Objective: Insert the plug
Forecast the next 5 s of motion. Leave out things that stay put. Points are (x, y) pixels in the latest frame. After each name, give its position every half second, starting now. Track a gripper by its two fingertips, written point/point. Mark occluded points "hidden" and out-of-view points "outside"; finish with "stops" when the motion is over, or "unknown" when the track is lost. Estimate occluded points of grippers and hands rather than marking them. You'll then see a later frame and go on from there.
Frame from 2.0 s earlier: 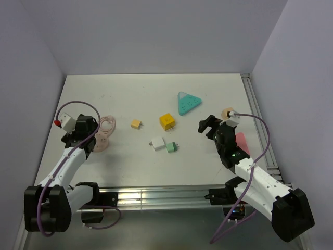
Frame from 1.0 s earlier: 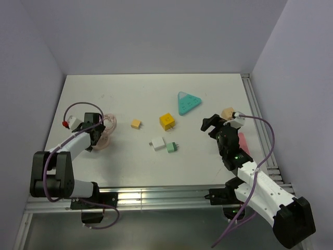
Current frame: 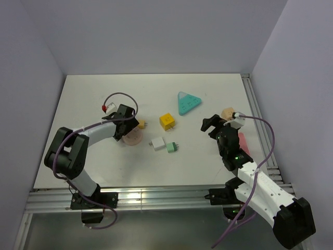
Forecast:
small yellow plug: (142, 124) (142, 124) (142, 124) (142, 124) (142, 124) (142, 124) (142, 125) (142, 125) hidden hidden (157, 119)
robot's left gripper: (121, 135)/(134, 125) (115, 130)/(130, 120) (107, 128)/(121, 118) (106, 126)/(120, 116) (104, 127)/(118, 117) (96, 128)/(109, 116) (97, 130)/(110, 119) (97, 131)/(110, 119) (100, 131)/(114, 120) (112, 124)/(125, 118) (128, 125)/(139, 131)
robot's right gripper: (204, 119)/(219, 126) (196, 121)/(211, 125) (166, 116)/(182, 113) (157, 123)/(171, 116) (140, 122)/(153, 117) (133, 122)/(146, 121) (136, 123)/(148, 123) (137, 124)/(147, 124) (139, 125)/(147, 125) (144, 121)/(152, 119) (155, 119)/(162, 120)

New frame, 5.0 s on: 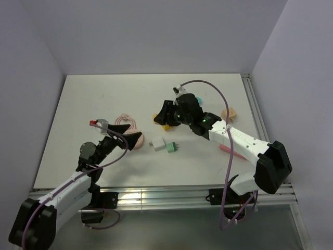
small yellow plug: (157, 119) (152, 126) (150, 135) (147, 139) (146, 138) (144, 137) (142, 136) (139, 133) (135, 131) (122, 126) (100, 125)
robot's left gripper: (130, 125)/(141, 132) (144, 130)/(154, 143) (145, 129)/(155, 143) (146, 130)/(156, 143) (146, 130)/(155, 142) (150, 134)/(154, 141) (147, 132)/(152, 139) (143, 130)/(149, 136) (137, 128)/(144, 133) (122, 123)/(130, 125) (98, 124)/(106, 121)
robot's right gripper: (155, 119)/(162, 120) (150, 126)/(156, 127) (149, 137)/(154, 138) (146, 139)/(150, 140) (145, 139)/(149, 141) (145, 139)/(149, 140) (142, 138)/(150, 140) (149, 128)/(159, 130) (151, 130)/(161, 131) (141, 137)/(154, 134) (130, 138)/(144, 133)

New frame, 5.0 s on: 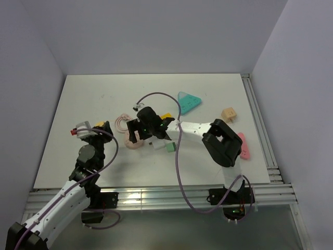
round pink power strip with coiled cord: (131, 133) (133, 134) (138, 136) (145, 140) (148, 142) stops
small yellow plug: (100, 124) (96, 127) (101, 126) (115, 126) (129, 131) (138, 136) (146, 141) (149, 144) stops
white charger: (158, 144) (158, 144) (160, 144) (167, 145) (170, 145) stops
green plug: (172, 147) (173, 147) (174, 147) (179, 148) stops
robot's left gripper: (99, 124)/(107, 121) (94, 129)/(101, 125) (98, 126)/(106, 123) (115, 124)/(123, 124) (129, 126)/(136, 129) (141, 135)/(147, 139) (147, 139)/(153, 143) (150, 143)/(156, 147) stops
robot's right gripper: (130, 139)/(144, 133) (125, 129)/(138, 125) (132, 131)/(142, 128) (147, 134)/(158, 131) (153, 126)/(165, 123) (161, 133)/(169, 131) (156, 136)/(162, 133) (152, 140)/(156, 138) (150, 143)/(154, 141) stops

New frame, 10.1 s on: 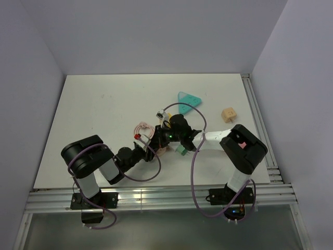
round pink power strip with coiled cord: (152, 141) (152, 141) (153, 141) (153, 141) (153, 141) (152, 141) (152, 142) (152, 142) (152, 142) (148, 140) (142, 135)
small yellow plug: hidden hidden hidden hidden hidden hidden (153, 146) (153, 147) (153, 147) (149, 145) (140, 140)
robot's left gripper: (154, 142)/(159, 147) (155, 142)/(161, 147) (155, 142)/(161, 147) (155, 142)/(161, 147) (155, 142)/(161, 147) (154, 143)/(160, 148) (149, 138)/(162, 149) (142, 134)/(156, 142) (128, 134)/(145, 134) (114, 134)/(131, 130) (113, 134)/(131, 130)
robot's right gripper: (148, 145)/(148, 145) (150, 143)/(150, 143) (151, 144)/(151, 144) (152, 139)/(152, 139) (153, 145)/(153, 145) (153, 144)/(153, 144) (154, 144)/(154, 144) (159, 138)/(161, 138) (163, 150)/(171, 148) (158, 153)/(163, 151) (150, 150)/(159, 147)

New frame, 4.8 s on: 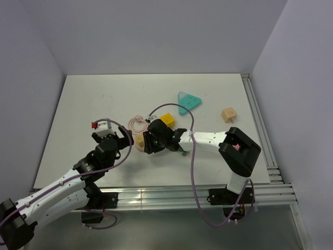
green plug: (183, 150) (183, 150) (183, 150) (183, 150) hidden hidden hidden (161, 140) (159, 142) (158, 143) (157, 144)
robot's left gripper: (113, 134)/(130, 130) (118, 133)/(135, 130) (119, 133)/(136, 130) (124, 133)/(141, 131) (125, 133)/(143, 131) (131, 135)/(148, 134) (142, 134)/(157, 130) (148, 139)/(160, 134) (153, 140)/(162, 136) (154, 141)/(160, 138) (154, 141)/(158, 140)
robot's right gripper: (145, 150)/(152, 148) (164, 148)/(177, 144) (177, 146)/(190, 142) (177, 150)/(190, 145) (177, 153)/(185, 149) (165, 150)/(173, 145) (160, 149)/(165, 143) (158, 143)/(164, 137) (157, 146)/(162, 139) (156, 148)/(161, 141) (156, 148)/(161, 141)

